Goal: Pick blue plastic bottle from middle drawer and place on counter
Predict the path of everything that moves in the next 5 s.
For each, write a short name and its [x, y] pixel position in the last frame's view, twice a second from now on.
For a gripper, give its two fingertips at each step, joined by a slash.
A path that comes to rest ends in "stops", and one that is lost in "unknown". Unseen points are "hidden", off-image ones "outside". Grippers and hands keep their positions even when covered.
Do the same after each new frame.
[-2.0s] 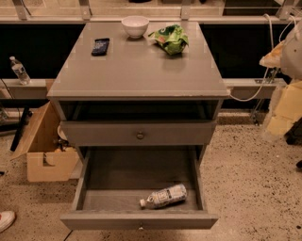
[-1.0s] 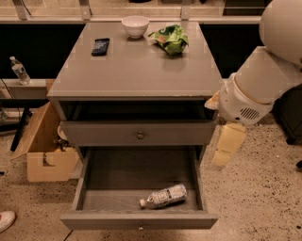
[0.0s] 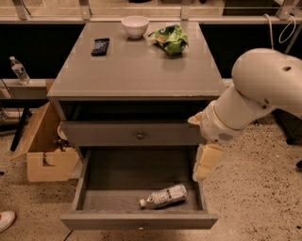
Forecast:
robot gripper with yellow fingers: [196, 180]/[188, 121] [186, 185]/[178, 130] [181, 189]/[174, 137] [180, 191]/[173, 143] [179, 192]/[174, 147] [176, 194]/[171, 151] [175, 196]/[168, 155] [172, 199]/[164, 158] [168, 202]/[161, 161] [169, 204]/[161, 164] [171, 204]/[163, 169]

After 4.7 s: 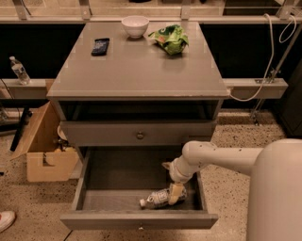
clear plastic bottle with blue and white label: [165, 197] [165, 197] [164, 196] [164, 196] [174, 186] [179, 183] [186, 178] [193, 168] [197, 156] [200, 144] [205, 126]
robot gripper with yellow fingers: [171, 204]/[162, 164] [171, 204]/[163, 171] [171, 203]/[165, 178] [172, 202]/[168, 185] [182, 193]/[178, 175] [188, 191]/[183, 172] [195, 186]/[190, 166] [203, 177]/[197, 156] [209, 164]/[202, 143] [213, 152]/[205, 131] [218, 135]/[210, 112]

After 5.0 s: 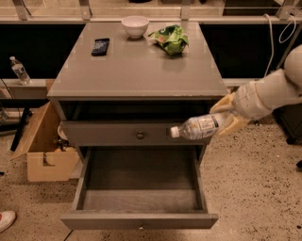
clear plastic bottle with blue and white label: [205, 126] [208, 101] [207, 90] [203, 81] [194, 62] [180, 56] [168, 57] [163, 57] [159, 58] [163, 56] [166, 58]
robot gripper with yellow fingers: [218, 135]/[210, 112] [219, 111]/[215, 87] [218, 100]/[215, 76] [213, 90]/[211, 68] [202, 72]/[202, 53] [186, 66]/[189, 48] [173, 66]/[177, 50] [167, 65]/[172, 50] [163, 64]/[168, 50] [167, 63]/[171, 46] [173, 68]/[177, 40]

